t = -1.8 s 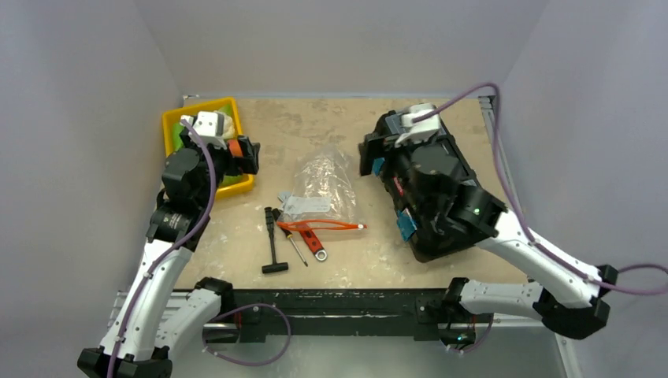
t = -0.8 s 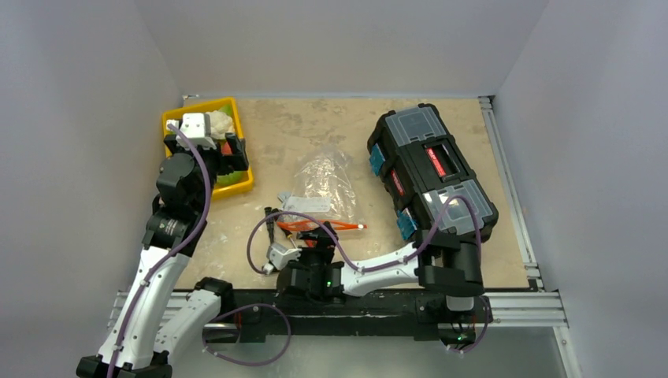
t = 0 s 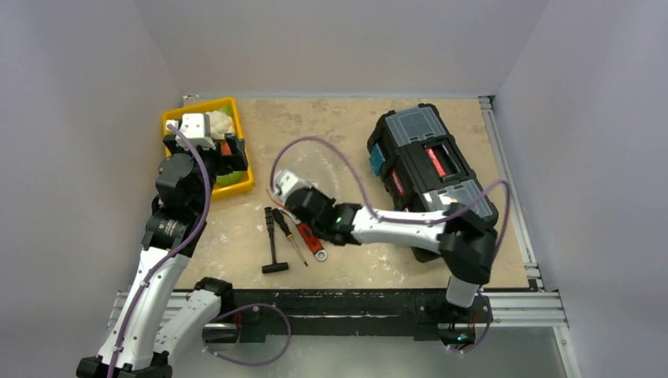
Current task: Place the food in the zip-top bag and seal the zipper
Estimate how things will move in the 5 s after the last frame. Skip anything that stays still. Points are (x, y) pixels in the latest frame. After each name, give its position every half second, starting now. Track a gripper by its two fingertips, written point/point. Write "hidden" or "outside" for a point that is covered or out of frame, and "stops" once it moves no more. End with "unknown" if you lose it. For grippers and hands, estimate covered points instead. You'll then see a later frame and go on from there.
clear zip-top bag with orange zipper: (316, 188) (324, 193) (331, 197) (333, 198) (331, 195) (329, 191) (331, 183) (335, 174) (327, 184) stops
robot's left gripper: (204, 139)/(242, 139) (239, 138)/(272, 148) (259, 141)/(287, 154) (282, 153)/(306, 165) (283, 153)/(308, 166) (293, 159)/(318, 174) (295, 162)/(301, 166) (302, 164)/(302, 164) (317, 173)/(318, 173) (306, 167)/(319, 176) (259, 149)/(291, 167)
robot's right gripper: (316, 193)/(316, 193) (330, 166)/(331, 166) (365, 183)/(365, 183) (319, 202)/(320, 202) (317, 172)/(318, 172) (312, 179)/(313, 179) (321, 184)/(322, 184) (353, 169)/(354, 169) (344, 180)/(351, 178) (355, 178)/(356, 177) (362, 180)/(363, 180)

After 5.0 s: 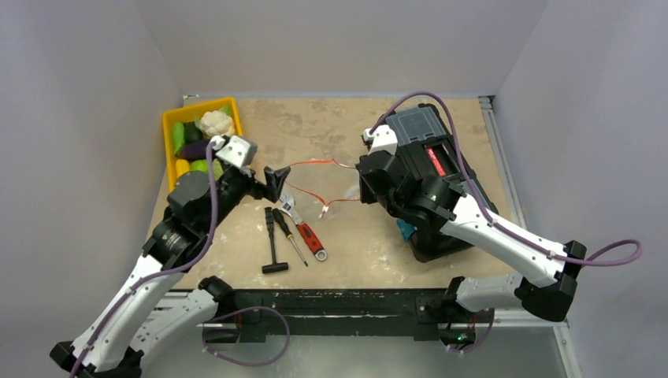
clear zip-top bag with orange zipper: (330, 185) (345, 194) (365, 207) (353, 218) (346, 203) (347, 199) (347, 203) stops
robot's left gripper: (259, 148)/(290, 166) (291, 160)/(316, 181) (265, 148)/(297, 164) (252, 144)/(286, 155) (238, 144)/(274, 151) (237, 152)/(271, 154) (193, 185)/(216, 167) (190, 172)/(205, 163) (196, 183)/(207, 177) (202, 183)/(210, 180) (199, 180)/(201, 179)
robot's right gripper: (362, 180)/(363, 180) (346, 183)/(346, 183) (373, 189)/(374, 188) (332, 195)/(333, 195) (323, 184)/(324, 184) (324, 185)/(325, 185) (318, 191)/(319, 191) (322, 194)/(323, 194) (320, 196)/(321, 196) stops

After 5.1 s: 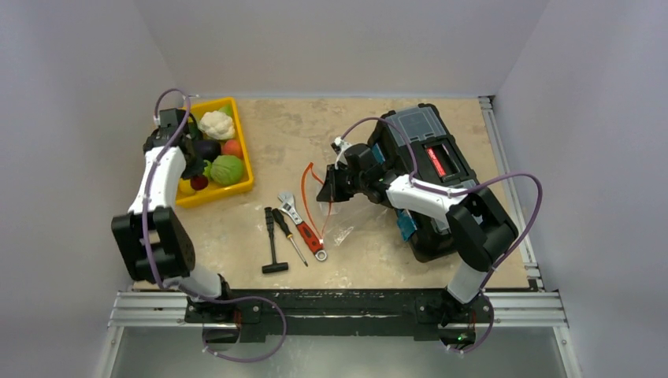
clear zip-top bag with orange zipper: (347, 208) (344, 207) (343, 207) (339, 208) stops
small dark red fruit: (198, 182) (267, 187) (307, 191) (311, 196) (338, 211) (348, 213) (354, 213) stops
robot's left gripper: (195, 176)/(198, 175) (261, 178)/(263, 177) (306, 186)/(308, 186) (302, 190)/(303, 189) (292, 198)/(313, 191) (256, 194)/(285, 190) (209, 201)/(243, 193) (209, 150)/(240, 142) (220, 140)/(242, 138) (222, 143)/(236, 141) (223, 146)/(239, 143)

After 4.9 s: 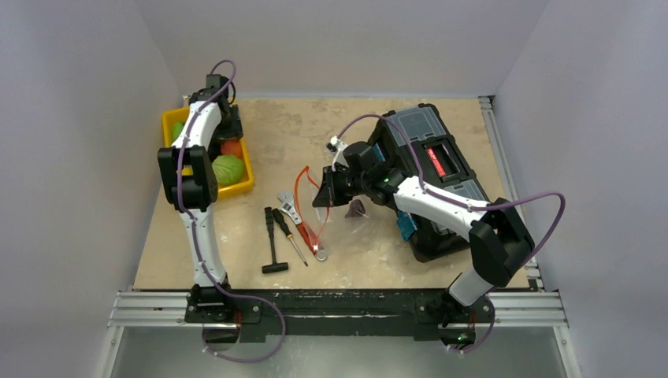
clear zip-top bag with orange zipper: (336, 210) (336, 210) (336, 210) (336, 210) (336, 210) (332, 212) (325, 212) stops
small dark red fruit: (355, 209) (355, 209) (356, 209) (356, 209) (354, 209) (351, 211) (345, 210) (339, 211) (336, 216) (340, 219) (344, 219)
orange-red peach: (232, 149) (233, 152) (221, 141) (235, 163) (286, 183) (298, 198) (295, 209) (314, 218) (329, 228) (334, 236) (337, 236)
robot's left gripper: (221, 143)/(237, 141) (227, 148)/(239, 146) (215, 136)/(227, 134) (225, 156)/(236, 151) (281, 178)/(289, 173) (293, 194)/(301, 189) (290, 206)/(300, 201) (282, 208)/(305, 200) (257, 201)/(284, 199) (215, 192)/(249, 185) (191, 190)/(209, 164)
robot's right gripper: (313, 204)/(314, 204) (313, 204)/(314, 204) (313, 205)/(314, 205) (312, 204)/(313, 204) (310, 204)/(311, 204) (311, 203)/(312, 203) (299, 195)/(299, 195) (302, 192)/(303, 191) (309, 194)/(310, 194) (311, 200)/(312, 200) (308, 201)/(309, 201)

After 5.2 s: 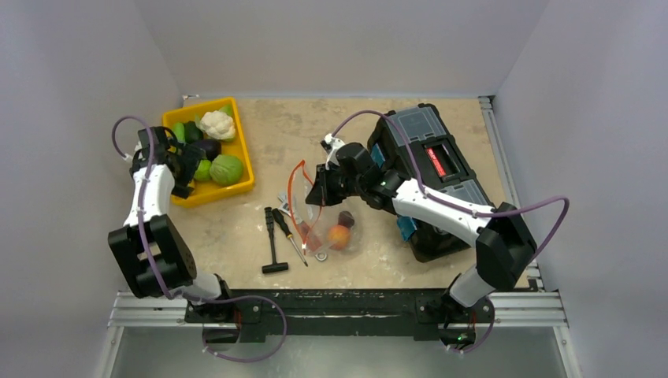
small bright green fruit: (201, 170) (202, 170) (202, 169) (206, 169) (247, 184) (286, 199) (302, 209) (304, 217) (307, 219) (309, 219) (319, 224)
robot's left gripper: (193, 188)/(204, 159) (197, 185)/(200, 158) (202, 179)/(203, 161) (190, 175)/(195, 155) (242, 188)/(254, 177) (285, 200)/(294, 198) (294, 211)/(306, 207) (291, 210)/(313, 203) (283, 209)/(304, 202) (281, 226)/(289, 223) (298, 222)/(302, 220)

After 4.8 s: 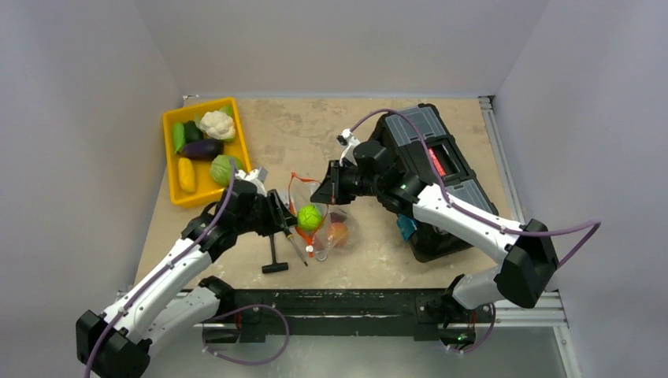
clear zip-top bag with orange zipper: (324, 217) (324, 213) (340, 200) (340, 198) (337, 198) (336, 198) (336, 198) (336, 198) (336, 200) stops
small dark red fruit: (338, 217) (339, 214) (350, 210) (351, 209) stops
orange-red peach: (337, 233) (341, 227) (352, 221) (353, 219) (352, 218) (352, 218) (352, 218) (352, 218) (352, 219) (352, 217) (354, 212)
small bright green fruit: (310, 218) (330, 231) (343, 226) (344, 224) (341, 223) (341, 223) (341, 224) (341, 225) (341, 226) (342, 225) (345, 222)
oblong yellow vegetable: (187, 174) (187, 174) (187, 174) (187, 174) (187, 174) (188, 175) (190, 175) hidden hidden (303, 212) (326, 219)
robot's left gripper: (290, 224)/(298, 221) (300, 219)/(301, 218) (295, 200)/(309, 198) (230, 178)/(252, 165) (185, 175)/(210, 161) (178, 185)/(204, 177) (188, 186)/(198, 184) (192, 176)/(204, 174) (244, 193)/(255, 190) (300, 248)/(308, 250) (316, 236)/(325, 236)
robot's right gripper: (311, 199)/(312, 199) (316, 195)/(317, 195) (341, 183)/(342, 183) (343, 180)/(344, 180) (331, 182)/(332, 182) stops

